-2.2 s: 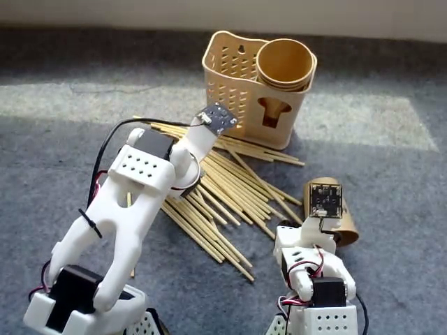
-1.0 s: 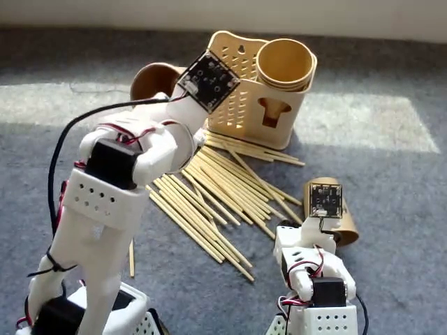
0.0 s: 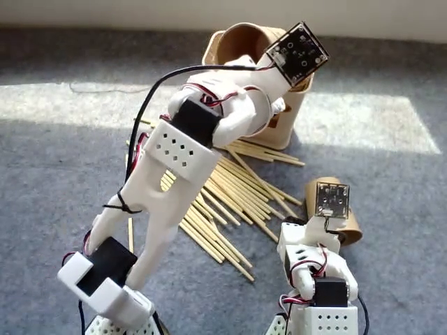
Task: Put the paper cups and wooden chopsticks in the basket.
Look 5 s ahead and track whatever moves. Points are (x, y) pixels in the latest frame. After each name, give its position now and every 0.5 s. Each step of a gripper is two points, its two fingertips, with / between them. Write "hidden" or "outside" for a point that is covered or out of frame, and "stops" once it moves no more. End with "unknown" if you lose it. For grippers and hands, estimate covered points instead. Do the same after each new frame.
brown paper cup: (255, 50) (258, 53) (273, 43) (278, 60) (282, 70) stops
left gripper: (242, 66)/(247, 70) (242, 75)/(247, 80) (265, 54)/(270, 59) (260, 65)/(271, 74) (237, 76)/(252, 88) (192, 93)/(209, 104) (154, 120)/(175, 128) (129, 165)/(149, 170) (111, 192)/(130, 195) (105, 210)/(122, 212) (105, 214)/(122, 216)
right gripper: (288, 219)/(293, 220) (288, 219)/(293, 220) (288, 219)/(293, 220) (288, 219)/(293, 220) (288, 219)/(293, 220) (288, 219)/(293, 220) (288, 219)/(293, 220) (288, 219)/(293, 220) (288, 219)/(293, 220) (288, 222)/(294, 222) (293, 228)/(298, 229)

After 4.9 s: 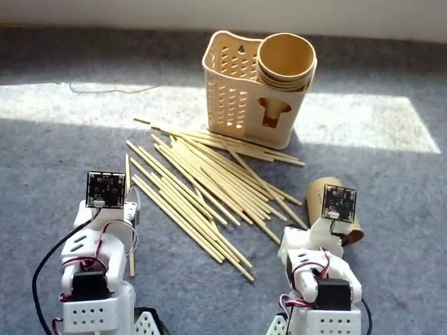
brown paper cup: (334, 211) (328, 211) (324, 211) (324, 211) (327, 212) (335, 213) (343, 206) (353, 196) (364, 189) (370, 178) (378, 157)
left gripper: (105, 214)/(122, 216) (105, 214)/(122, 216) (105, 214)/(122, 216) (105, 214)/(122, 216) (107, 218)/(123, 219) (110, 227)/(126, 228) (112, 233)/(128, 235) (113, 242)/(129, 244) (115, 250)/(131, 252) stops
right gripper: (290, 231)/(295, 232) (303, 218)/(309, 217) (311, 220)/(322, 221) (309, 234)/(331, 244) (312, 234)/(334, 246) (319, 234)/(330, 240) (324, 229)/(331, 231) (331, 216)/(337, 218) (337, 204)/(344, 207) (342, 193)/(349, 195) (349, 171)/(356, 173)

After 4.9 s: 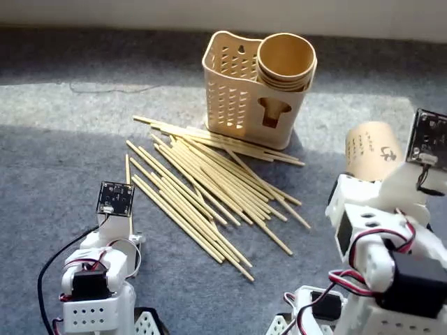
brown paper cup: (376, 163) (385, 136) (394, 108) (392, 87) (367, 64) (335, 44) (315, 44) (309, 37) (300, 39) (289, 54) (285, 62)
right gripper: (346, 175)/(353, 177) (358, 154)/(365, 155) (370, 133)/(377, 132) (376, 112)/(382, 110) (366, 90)/(371, 86) (343, 72)/(348, 67) (324, 66)/(328, 61) (313, 58)/(317, 53) (303, 56)/(307, 51) (293, 64)/(299, 59) (284, 77)/(293, 71)

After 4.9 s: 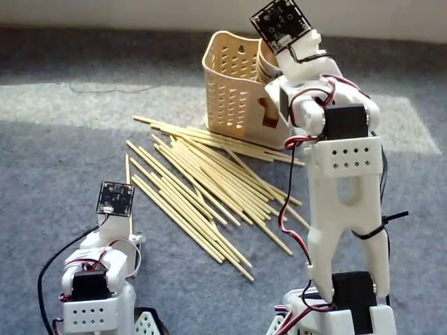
right gripper: (286, 80)/(295, 71) (280, 69)/(287, 66) (279, 58)/(285, 57) (281, 48)/(286, 47) (281, 42)/(286, 41) (278, 54)/(283, 53) (275, 66)/(280, 66) (261, 99)/(266, 98) (230, 146)/(237, 143) (211, 170)/(223, 164) (201, 176)/(214, 167)

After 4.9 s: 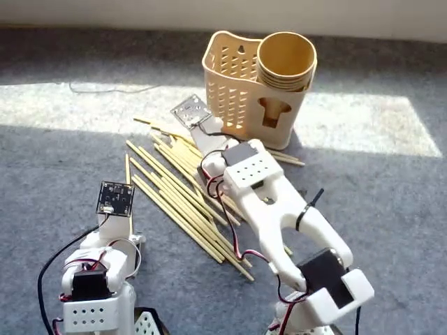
wooden chopstick: (197, 174) (197, 174) (199, 174) (204, 172) (198, 143) (193, 100) (201, 62) (217, 28) (223, 37) (229, 46) (234, 49)
left gripper: (115, 250)/(131, 252) (115, 250)/(131, 252) (115, 250)/(131, 252) (115, 250)/(131, 252) (115, 250)/(131, 252) (96, 254)/(112, 253) (88, 256)/(104, 254) (87, 257)/(104, 254) (96, 255)/(112, 253) (110, 251)/(126, 252) (110, 251)/(126, 252)
right gripper: (202, 175)/(215, 167) (198, 177)/(210, 169) (199, 177)/(209, 170) (203, 174)/(207, 171) (200, 149)/(204, 145) (196, 121)/(201, 119) (202, 78)/(208, 77) (215, 26)/(221, 26) (219, 32)/(226, 33) (226, 42)/(232, 42) (231, 45)/(237, 45)

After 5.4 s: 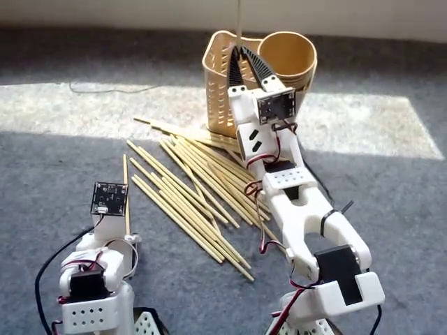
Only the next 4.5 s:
wooden chopstick: (238, 51) hidden hidden (242, 102) stops
right gripper: (235, 47)/(242, 47) (235, 47)/(251, 43) (237, 38)/(255, 33) (229, 83)/(245, 77) (220, 145)/(236, 139) (213, 170)/(228, 163) (213, 178)/(227, 171) (216, 182)/(228, 175) (219, 181)/(228, 176) (222, 180)/(227, 176)

